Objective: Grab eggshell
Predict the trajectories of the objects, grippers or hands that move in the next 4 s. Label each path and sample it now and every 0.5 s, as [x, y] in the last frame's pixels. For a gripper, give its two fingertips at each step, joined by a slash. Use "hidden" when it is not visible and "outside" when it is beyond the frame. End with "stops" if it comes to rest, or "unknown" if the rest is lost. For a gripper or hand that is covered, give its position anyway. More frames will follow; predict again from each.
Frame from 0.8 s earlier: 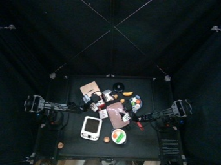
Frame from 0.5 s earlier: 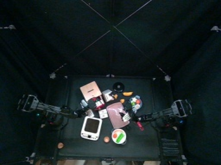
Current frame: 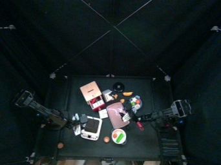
robot's left gripper: [87, 120]/[88, 126] [73, 133]/[74, 141] [64, 138]/[64, 147] [62, 138]/[62, 147] [61, 139]/[61, 146] [65, 138]/[64, 145] [63, 137]/[63, 144] [64, 140]/[64, 148] [63, 141]/[62, 149]
robot's right gripper: [119, 113]/[123, 109] [118, 113]/[123, 109] [115, 115]/[120, 112] stops

